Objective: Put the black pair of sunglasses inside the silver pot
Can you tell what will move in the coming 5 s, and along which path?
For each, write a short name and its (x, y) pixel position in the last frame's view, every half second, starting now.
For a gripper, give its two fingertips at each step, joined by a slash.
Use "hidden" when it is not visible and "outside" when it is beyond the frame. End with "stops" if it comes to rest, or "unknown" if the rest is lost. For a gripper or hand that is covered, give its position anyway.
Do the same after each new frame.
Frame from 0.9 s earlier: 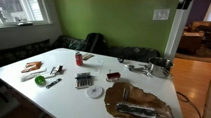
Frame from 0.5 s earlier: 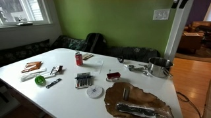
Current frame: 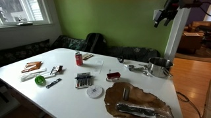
black sunglasses: (121, 59) (121, 59) (121, 59) (121, 59) (121, 59) (121, 59) (121, 59) (120, 57) (121, 50) (128, 44) (132, 44)
gripper: (165, 26)/(156, 28) (159, 38)/(151, 40) (148, 40)/(138, 41) (133, 45)/(124, 46) (131, 47)/(122, 47) (126, 55)/(118, 54) (124, 58)/(119, 57) (124, 58)/(123, 58) (123, 49)/(123, 49) (132, 43)/(132, 43) (135, 43)/(134, 43)

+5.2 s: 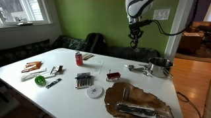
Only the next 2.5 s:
black sunglasses: (134, 44) (154, 49) (169, 58) (164, 60) (160, 62) (160, 64)
gripper: (138, 43)/(137, 43) (160, 46)/(159, 47) (174, 54)/(173, 55) (169, 54)/(168, 54) (164, 58)/(163, 58) (165, 58)/(159, 61)

